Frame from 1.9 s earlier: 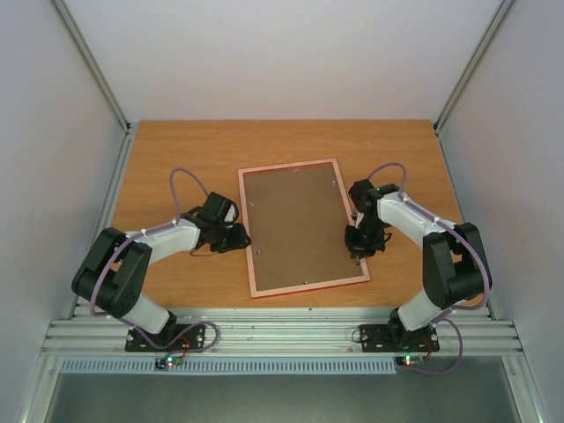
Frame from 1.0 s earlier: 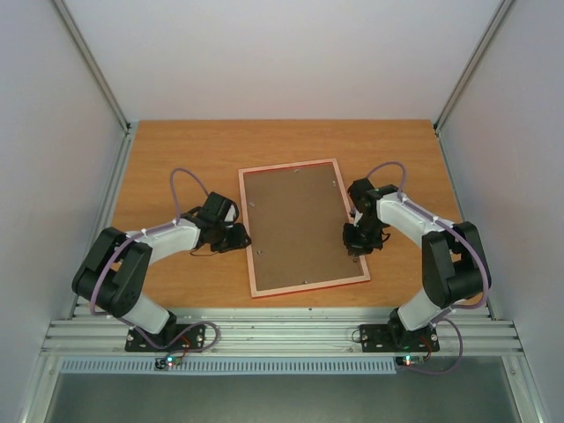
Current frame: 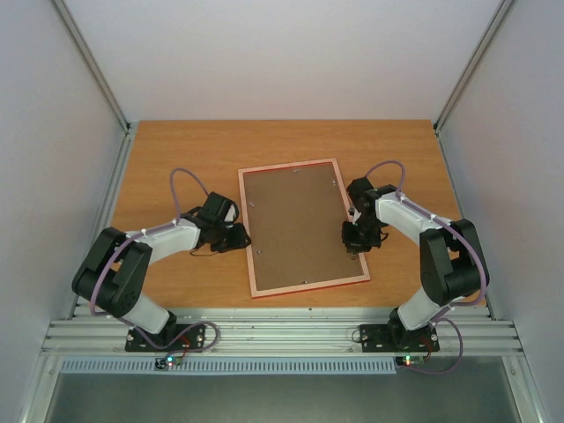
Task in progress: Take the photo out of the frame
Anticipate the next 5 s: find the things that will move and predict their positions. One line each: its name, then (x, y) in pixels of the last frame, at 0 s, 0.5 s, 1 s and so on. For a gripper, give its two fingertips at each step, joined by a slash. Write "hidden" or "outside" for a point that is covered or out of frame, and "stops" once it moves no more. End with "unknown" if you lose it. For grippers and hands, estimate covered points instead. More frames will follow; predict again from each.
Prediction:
red picture frame: (299, 225) (291, 226) (290, 226) (289, 226) (289, 226) (281, 226) (250, 226) (236, 225) (254, 218) (270, 211) (278, 208)
brown backing board: (299, 226) (291, 226) (290, 226) (289, 226) (289, 226) (281, 227) (250, 227) (236, 226) (254, 219) (270, 212) (278, 209)
small clear screwdriver: (353, 246) (347, 248) (347, 248) (347, 246) (350, 244) (352, 243) (347, 243) (343, 242) (341, 244) (343, 245) (346, 246)
robot's left gripper: (239, 244)/(250, 242) (237, 244)/(248, 242) (236, 244)/(247, 242) (235, 243)/(246, 242) (234, 243)/(246, 241) (228, 236)/(233, 234) (196, 257)/(200, 253) (197, 267)/(207, 258) (226, 271)/(238, 261) (279, 262)/(298, 256) (236, 228)/(262, 228)
robot's right gripper: (348, 251)/(352, 252) (342, 253)/(346, 254) (341, 254)/(345, 254) (341, 250)/(345, 250) (345, 249)/(349, 249) (346, 246)/(350, 246) (341, 246)/(345, 246) (336, 246)/(340, 246) (334, 247)/(338, 247) (336, 249)/(340, 249) (339, 249)/(343, 249)

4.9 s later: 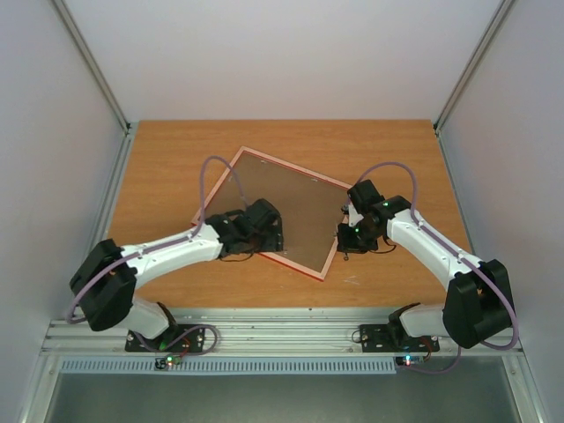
red picture frame: (278, 208) (278, 208) (278, 208) (278, 208) (278, 211) (276, 215) (269, 219) stops
brown backing board: (278, 209) (278, 209) (278, 209) (278, 209) (278, 211) (276, 215) (269, 219) stops
small clear screwdriver: (345, 246) (346, 247) (347, 248) (347, 248) (347, 248) (346, 247) (343, 243) (340, 237) stops
robot's left gripper: (257, 240)/(282, 239) (206, 209)/(232, 208) (201, 194)/(223, 192) (205, 195)/(221, 193) (205, 201)/(215, 199) (201, 221)/(207, 219) (195, 247)/(202, 244) (193, 249)/(205, 243) stops
robot's right gripper: (338, 249)/(343, 249) (339, 249)/(343, 249) (340, 251)/(345, 252) (341, 252)/(345, 252) (340, 252)/(344, 252) (340, 252)/(344, 252) (338, 252)/(343, 252) (333, 243)/(337, 243) (334, 240)/(339, 240) stops

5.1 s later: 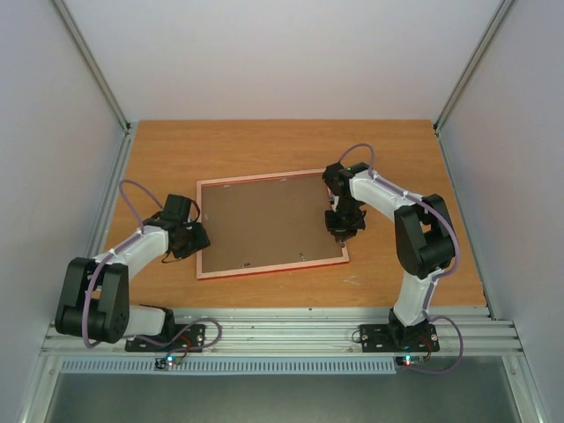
small clear screwdriver: (341, 234) (336, 236) (345, 230) (370, 228) (388, 229) (391, 230) stops
robot's left gripper: (196, 247)/(208, 241) (197, 247)/(209, 241) (198, 247)/(210, 241) (198, 247)/(210, 240) (199, 246)/(212, 238) (198, 246)/(212, 238) (197, 248)/(210, 241) (201, 252)/(208, 248) (206, 254)/(212, 250) (208, 256)/(213, 254) (209, 258)/(214, 256)
robot's right gripper: (338, 241)/(343, 241) (331, 244)/(335, 244) (340, 237)/(345, 237) (368, 234)/(372, 235) (387, 236)/(390, 238) (388, 236)/(399, 244) (361, 227)/(387, 234) (315, 233)/(342, 227) (279, 256)/(300, 237) (261, 284)/(268, 257) (248, 289)/(247, 264)

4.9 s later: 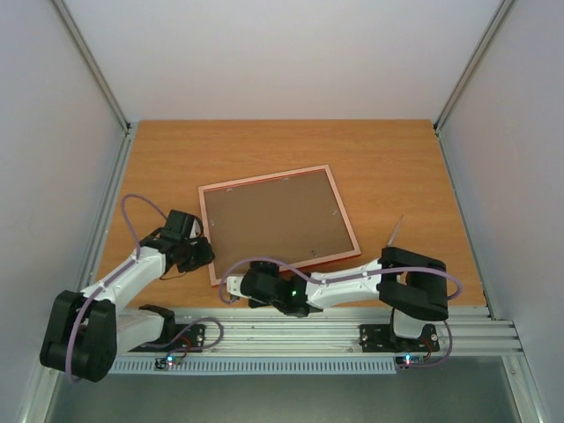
red picture frame: (275, 222) (275, 222) (276, 221) (277, 221) (278, 220) (275, 201) (270, 187) (271, 172) (272, 155) (273, 153) (286, 175)
sunset photo with white border: hidden hidden hidden hidden hidden hidden hidden hidden (270, 152) (271, 155) (285, 176)
brown backing board: (275, 222) (275, 222) (276, 221) (277, 221) (278, 220) (275, 201) (271, 187) hidden hidden hidden hidden
robot's left gripper: (209, 258)/(213, 255) (210, 258)/(214, 256) (210, 258)/(215, 255) (211, 257)/(215, 255) (200, 236)/(211, 229) (163, 227)/(185, 213) (158, 232)/(179, 212) (190, 244)/(205, 223) (213, 247)/(226, 227) (231, 249)/(240, 227) (231, 245)/(238, 223)
robot's right gripper: (251, 289)/(251, 263) (243, 283)/(241, 263) (232, 273)/(230, 262) (234, 270)/(232, 266) (237, 270)/(235, 267) (230, 250)/(230, 246) (239, 217)/(242, 211) (240, 167)/(246, 160) (260, 123)/(269, 118) (293, 121)/(302, 120) (338, 157)/(344, 161)

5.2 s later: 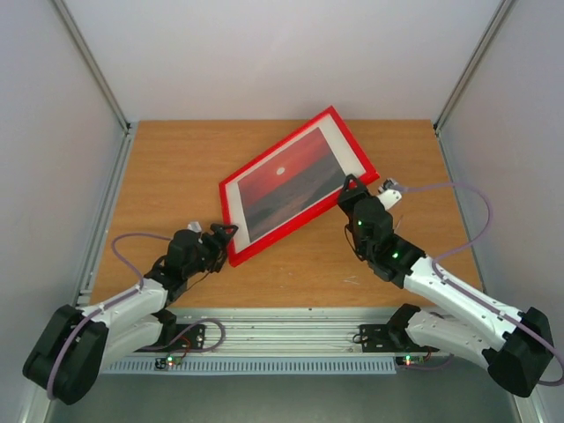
red picture frame: (292, 184) (284, 195) (283, 196) (279, 203) (278, 206) (275, 210) (274, 215) stops
sunset photo with white border: (291, 184) (284, 195) (283, 197) (279, 204) (278, 207) (275, 211) (274, 215) stops
robot's left gripper: (229, 249)/(237, 227) (221, 252)/(231, 231) (225, 245)/(228, 235) (219, 244)/(221, 237) (217, 247)/(221, 240) (213, 255)/(219, 247) (203, 266)/(217, 252) (188, 256)/(210, 243) (187, 241)/(211, 231) (193, 235)/(216, 227) (202, 233)/(216, 228)
robot's right gripper: (350, 176)/(354, 181) (348, 202)/(349, 207) (343, 207)/(344, 212) (339, 220)/(343, 232) (337, 228)/(347, 252) (349, 239)/(371, 262) (342, 232)/(374, 242) (339, 215)/(363, 219) (333, 197)/(351, 198) (332, 197)/(345, 198) (337, 202)/(344, 201)

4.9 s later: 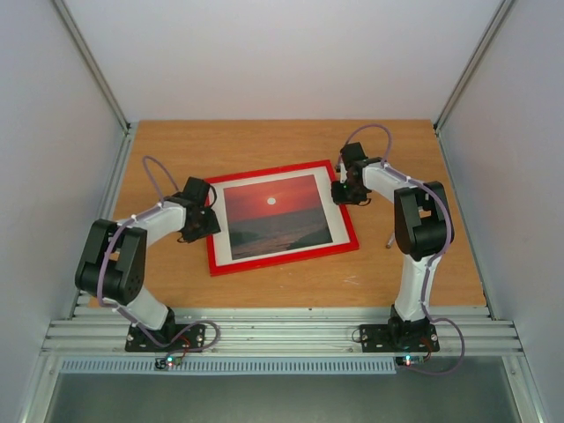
red picture frame: (275, 215) (284, 218) (289, 219) (288, 217) (284, 207) (273, 190) (249, 200) (236, 207) (231, 213) stops
sunset photo with white border: (275, 215) (283, 219) (287, 221) stops
robot's left gripper: (200, 234)/(216, 228) (211, 232)/(219, 229) (215, 232)/(221, 230) (214, 231)/(220, 230) (211, 227)/(217, 226) (201, 209)/(207, 207) (179, 222)/(185, 219) (172, 237)/(179, 234) (162, 240)/(182, 228) (179, 233)/(204, 225) (232, 234)/(257, 241)
robot's right gripper: (337, 201)/(344, 201) (345, 209)/(351, 208) (348, 211)/(354, 211) (349, 208)/(356, 207) (349, 204)/(355, 204) (339, 180)/(345, 180) (308, 177)/(314, 177) (296, 188)/(302, 188) (285, 191)/(296, 190) (283, 186)/(304, 185) (317, 200)/(341, 203)

